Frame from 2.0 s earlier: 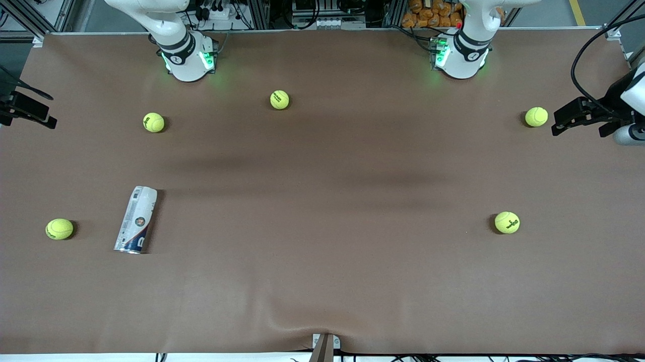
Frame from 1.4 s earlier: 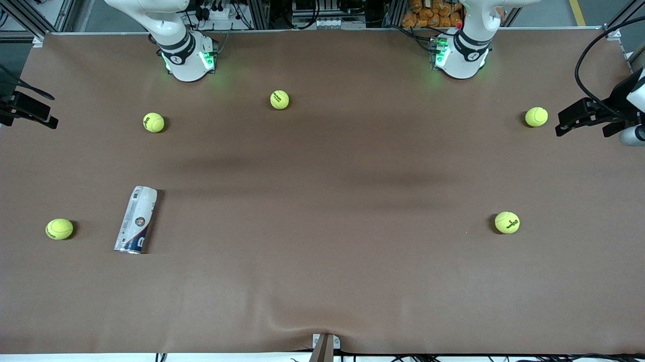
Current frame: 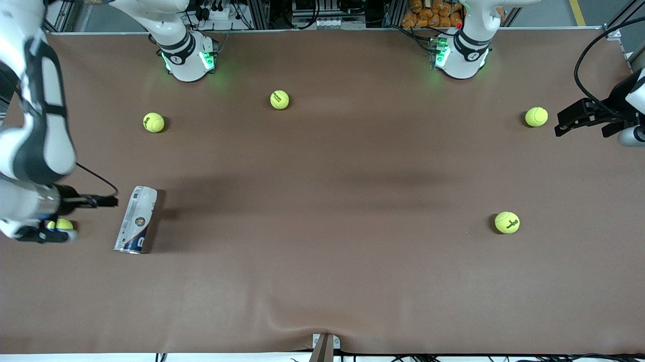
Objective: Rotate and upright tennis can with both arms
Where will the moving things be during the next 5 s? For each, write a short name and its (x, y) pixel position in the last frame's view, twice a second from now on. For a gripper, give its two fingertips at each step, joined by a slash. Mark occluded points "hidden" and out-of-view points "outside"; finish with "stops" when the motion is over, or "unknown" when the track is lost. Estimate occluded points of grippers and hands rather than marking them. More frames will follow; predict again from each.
white and blue tennis ball can: (136, 219) (136, 219) (138, 218) (142, 223) (178, 230) (251, 210) (318, 192) (326, 192) (328, 198) (328, 202) (328, 206)
robot's left gripper: (558, 133)/(601, 133) (557, 134)/(600, 134) (557, 134)/(600, 134) (557, 134)/(600, 134) (557, 135)/(600, 135) (557, 135)/(600, 135) (556, 136)/(599, 136) (555, 137)/(597, 137) (554, 137)/(596, 137) (553, 138)/(596, 138) (533, 147)/(563, 149)
robot's right gripper: (84, 201)/(114, 202) (119, 215)/(146, 215) (128, 211)/(154, 211) (135, 216)/(152, 216) (167, 234)/(182, 227) (257, 218)/(267, 205) (311, 199)/(315, 184) (321, 200)/(321, 186) (321, 209)/(320, 188) (327, 208)/(327, 184) (300, 205)/(313, 180)

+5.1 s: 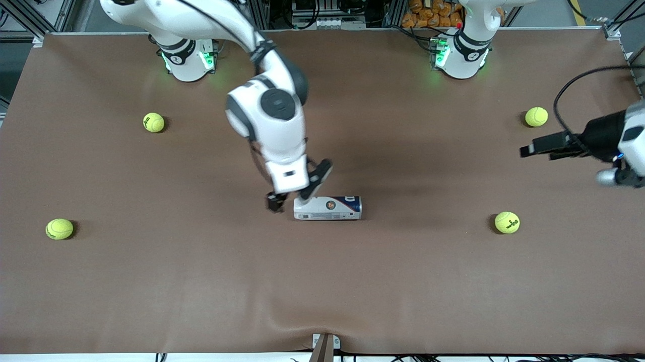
white and blue tennis ball can: (328, 207) (328, 206) (328, 205) (328, 205) (328, 205) (328, 205) (328, 205) (328, 205) (327, 207) (325, 208) (317, 197)
robot's left gripper: (520, 154)/(547, 156) (483, 170)/(502, 172) (453, 177)/(463, 182) (428, 185)/(435, 192) (390, 195)/(396, 201) (369, 202)/(376, 206) (355, 203)/(361, 206) (350, 204)/(356, 206) (350, 206)/(353, 207) (349, 209)/(349, 209) (334, 196)/(334, 196)
robot's right gripper: (278, 211)/(296, 187) (166, 225)/(198, 206) (62, 189)/(103, 179) (13, 145)/(56, 141) (10, 120)/(50, 121) (3, 117)/(45, 118) outside/(41, 115) outside/(42, 113) (11, 109)/(54, 111) stops

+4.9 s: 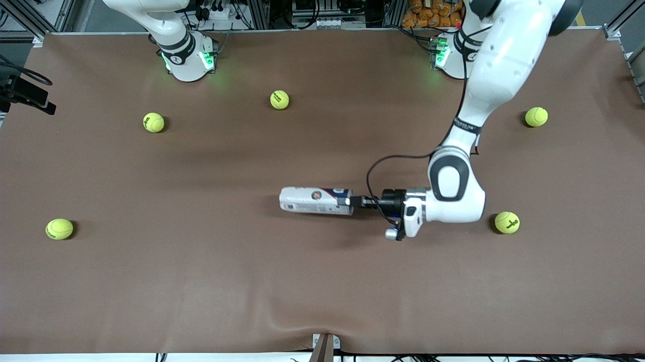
white and blue tennis ball can: (316, 200) (320, 182) (319, 171) (325, 167) stops
robot's left gripper: (337, 201)/(338, 201) (326, 179)/(327, 179) (312, 163)/(313, 163) (316, 160)/(318, 159) (319, 162)/(320, 161) (308, 164)/(327, 158) (303, 158)/(334, 148) (353, 177)/(388, 168) (413, 190)/(449, 182) (486, 195)/(524, 190) (548, 171)/(592, 169)

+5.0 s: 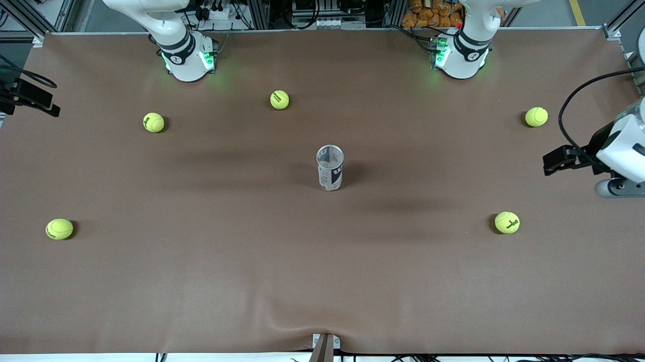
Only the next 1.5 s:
robot's left gripper: (547, 171)/(592, 170) (555, 143)/(600, 140) (565, 127)/(611, 124) (566, 133)/(611, 131)

